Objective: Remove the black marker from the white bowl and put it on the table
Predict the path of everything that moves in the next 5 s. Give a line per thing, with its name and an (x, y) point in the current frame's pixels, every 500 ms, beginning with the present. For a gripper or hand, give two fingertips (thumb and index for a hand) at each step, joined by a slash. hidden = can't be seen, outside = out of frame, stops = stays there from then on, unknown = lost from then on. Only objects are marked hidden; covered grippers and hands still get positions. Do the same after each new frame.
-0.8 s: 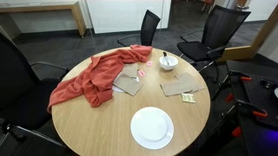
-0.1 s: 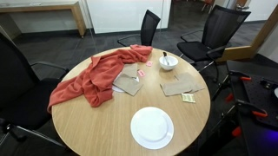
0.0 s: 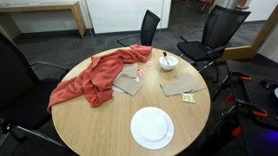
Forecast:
gripper: outside outside (191, 6)/(179, 8) (187, 15)/(175, 18) (186, 15)/(174, 18) (183, 25)/(171, 28) (182, 36)/(170, 38) (180, 45)/(167, 47) (176, 50)/(164, 51) (171, 54)/(164, 55) (171, 56)/(165, 57)

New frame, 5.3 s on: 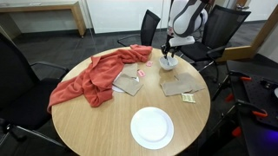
black marker: (166, 58) (166, 59) (166, 59) (166, 59) (164, 55) (159, 46) (154, 56) (157, 75) (160, 87) (159, 94) (156, 97)
human hand on the left: outside outside outside (118, 6)/(119, 8) (84, 11)/(86, 13) (42, 10)/(44, 12) outside (7, 22)/(5, 25) outside outside outside
human hand on the right: outside outside outside (147, 9)/(148, 11) outside (73, 18)/(76, 20) outside outside outside outside outside
gripper: (172, 57)/(166, 58) (171, 57)/(165, 58) (170, 59)/(165, 60) (168, 61)/(165, 61) (164, 53)/(162, 53) (159, 43)/(156, 43) (152, 52)/(150, 52) (154, 71)/(151, 72) (158, 84)/(156, 85) (157, 90)/(154, 92) (155, 90)/(150, 94)

